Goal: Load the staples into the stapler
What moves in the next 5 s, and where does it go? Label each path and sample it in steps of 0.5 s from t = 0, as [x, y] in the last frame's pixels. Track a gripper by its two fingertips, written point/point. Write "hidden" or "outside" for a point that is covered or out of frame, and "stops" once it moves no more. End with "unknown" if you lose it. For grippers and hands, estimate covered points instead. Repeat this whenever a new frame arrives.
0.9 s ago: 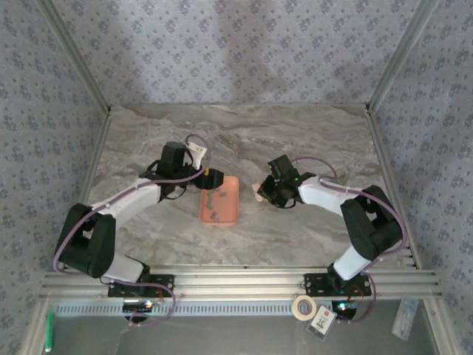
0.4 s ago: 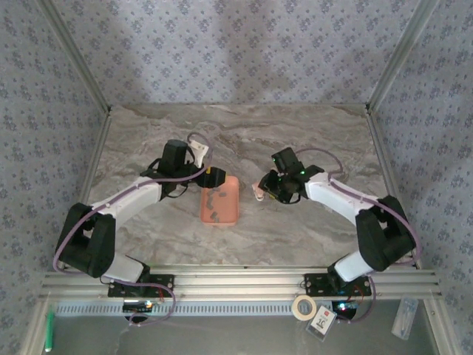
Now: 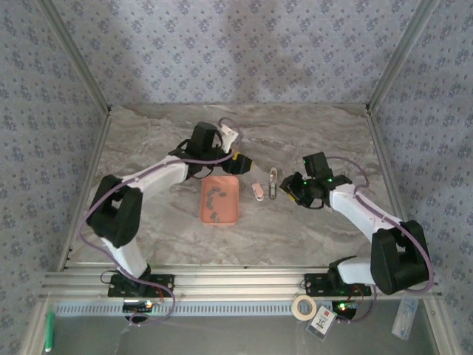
robot's left gripper: [241, 157]/[252, 163] [269, 158]/[278, 164] [278, 168]/[286, 172] [278, 175]/[285, 180] [277, 185]/[284, 192] [258, 173]/[270, 181] [232, 171]/[245, 177] [225, 172]/[238, 177] [168, 152]/[192, 154] [129, 179]/[156, 174] [127, 176]/[152, 170]
robot's right gripper: [282, 188]/[288, 194] [286, 200]/[291, 207] [286, 202]/[291, 208] [288, 197]/[292, 203] [288, 199]/[292, 204] [280, 188]/[286, 195] [274, 191]/[279, 196] [274, 194]/[278, 198] [290, 170]/[307, 181] [312, 171]/[338, 174] [313, 174]/[338, 174]

